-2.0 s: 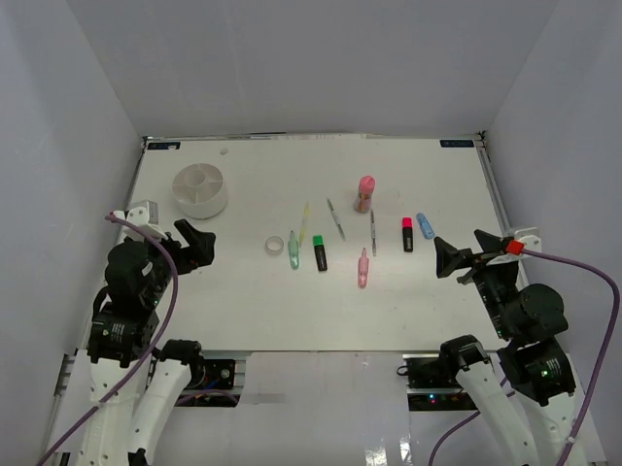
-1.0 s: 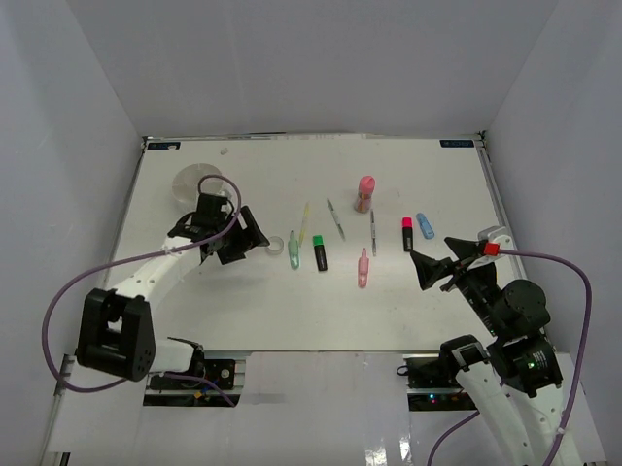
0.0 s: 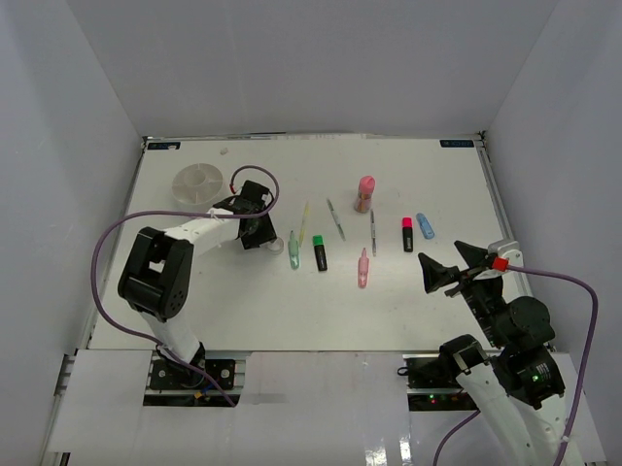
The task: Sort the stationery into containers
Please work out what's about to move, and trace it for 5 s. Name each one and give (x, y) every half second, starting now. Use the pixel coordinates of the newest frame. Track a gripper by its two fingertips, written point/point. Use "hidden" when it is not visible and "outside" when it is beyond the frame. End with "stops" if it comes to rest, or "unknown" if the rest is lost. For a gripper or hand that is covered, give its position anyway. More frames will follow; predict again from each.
robot's left gripper: (259, 244)/(272, 240) (263, 246)/(270, 244) (258, 237)/(259, 237) (193, 211)/(195, 211) (159, 193)/(160, 193) (156, 179)/(157, 179) (159, 164)/(161, 164) (167, 170)/(168, 171) (170, 173)/(175, 174) (166, 171)/(178, 173) (145, 153)/(180, 146)

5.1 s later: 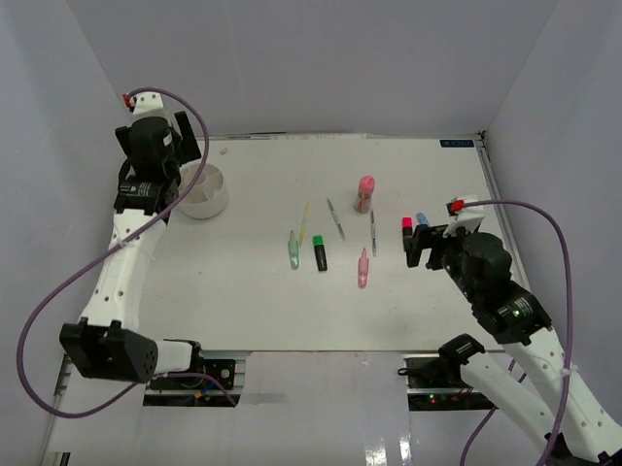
thin purple-grey pen: (373, 233) (373, 233) (373, 233) hidden hidden (373, 210) (354, 224) (352, 225) (342, 223) (242, 164) hidden
robot's left gripper: (148, 149)/(185, 139) (202, 209)/(233, 206) (198, 205)/(230, 201) (198, 206)/(230, 201) (212, 207)/(241, 204) (279, 208)/(301, 204) (336, 207)/(360, 203) (348, 211)/(353, 210) (340, 204)/(343, 204) (224, 143)/(227, 142) (180, 140)/(183, 139)
robot's right gripper: (404, 238)/(438, 232) (381, 243)/(410, 239) (372, 241)/(387, 239) (372, 241)/(381, 240) (384, 237)/(387, 237) (376, 224)/(378, 222) (362, 239)/(364, 237) (359, 239)/(362, 237) (350, 246)/(374, 228) (354, 258)/(377, 241) (353, 260)/(375, 242)

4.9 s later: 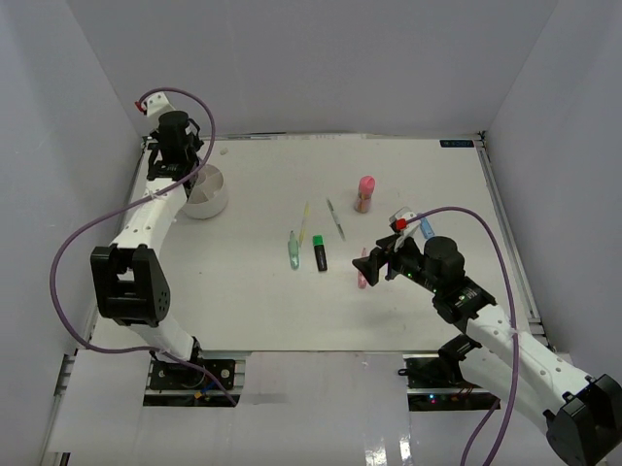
thin purple-grey pen: hidden (192, 164) (187, 153) (188, 142) (197, 157) (193, 168) stops
robot's left gripper: (181, 135)/(184, 134) (182, 148)/(185, 146) (170, 136)/(173, 134) (176, 126)/(180, 124) (188, 145)/(194, 142) (183, 148)/(200, 139) (179, 164)/(208, 154) (196, 209)/(224, 203) (198, 210)/(225, 204) (217, 217)/(240, 210) (272, 230)/(293, 222)
robot's right gripper: (353, 260)/(375, 241) (353, 260)/(375, 242) (352, 262)/(374, 243) (351, 263)/(373, 244) (351, 262)/(373, 243) (348, 263)/(369, 244) (337, 239)/(357, 225) (333, 231)/(350, 223) (334, 229)/(345, 224) (338, 224)/(341, 223) (339, 229)/(341, 227)

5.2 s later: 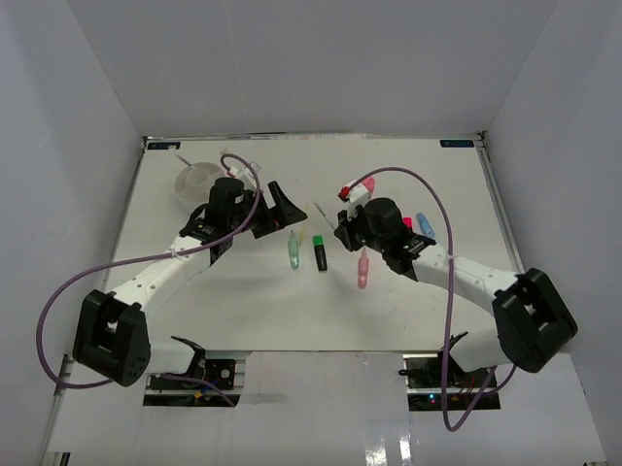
thin green pen: (328, 221) (329, 225) (329, 224) (305, 202) (232, 157) (196, 150) (195, 158) (196, 162) stops
robot's left gripper: (284, 224)/(306, 215) (323, 216)/(340, 210) (333, 216)/(335, 215) (316, 201)/(318, 201) (212, 135)/(215, 133) (188, 142)/(190, 141) (181, 144)/(184, 143) (181, 156)/(193, 149) (156, 141)/(185, 125) (180, 216)/(209, 204) (179, 216)/(208, 205)
robot's right gripper: (336, 231)/(339, 229) (338, 238)/(341, 236) (336, 239)/(342, 234) (330, 247)/(354, 228) (334, 247)/(358, 229) (334, 250)/(357, 232) (334, 252)/(357, 234) (334, 252)/(357, 234) (325, 238)/(350, 223) (298, 222)/(324, 214) (302, 228)/(321, 225)

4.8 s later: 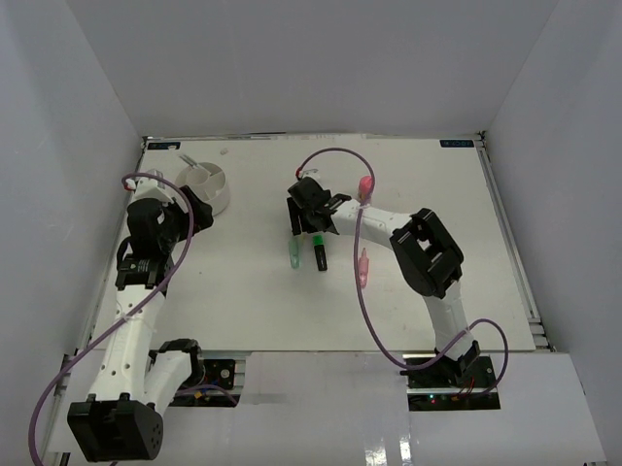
thin yellow pen: (303, 224) hidden hidden hidden (291, 205) (291, 212) (288, 209) (237, 167) (202, 155) (198, 162) (196, 163)
robot's left gripper: (180, 217)/(209, 206) (179, 216)/(208, 205) (181, 216)/(210, 205) (214, 212)/(237, 201) (269, 208)/(288, 198) (297, 205)/(301, 204) (292, 200)/(294, 199) (237, 149)/(240, 148) (189, 135)/(191, 134) (189, 147)/(192, 145) (181, 156)/(195, 148)
robot's right gripper: (300, 227)/(322, 222) (304, 226)/(317, 224) (308, 222)/(311, 221) (305, 219)/(307, 218) (299, 216)/(301, 215) (299, 222)/(301, 221) (297, 224)/(308, 212) (324, 248)/(348, 229) (331, 256)/(355, 237) stops

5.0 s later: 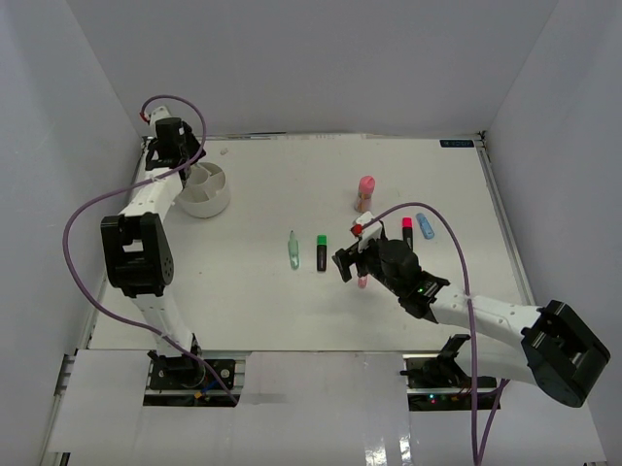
black highlighter with pink cap: (407, 235) (407, 235) (407, 235) (407, 235) (407, 234) (397, 229) (338, 235) (315, 246) (314, 243) (284, 211) hidden
robot's left gripper: (180, 156)/(196, 147) (192, 147)/(221, 136) (212, 228)/(240, 223) (203, 228)/(232, 223) (202, 228)/(231, 223) (221, 233)/(247, 228) (268, 232)/(287, 228) (299, 238)/(316, 234) (312, 239)/(317, 239) (290, 214)/(296, 214) (227, 176)/(233, 175)
robot's right gripper: (333, 256)/(358, 237) (356, 249)/(387, 239) (398, 241)/(428, 243) (397, 243)/(418, 244) (401, 237)/(413, 238) (400, 231)/(409, 231) (328, 247)/(335, 241) (313, 254)/(319, 247) (311, 252)/(317, 244) (312, 259)/(335, 239) (326, 268)/(348, 248)

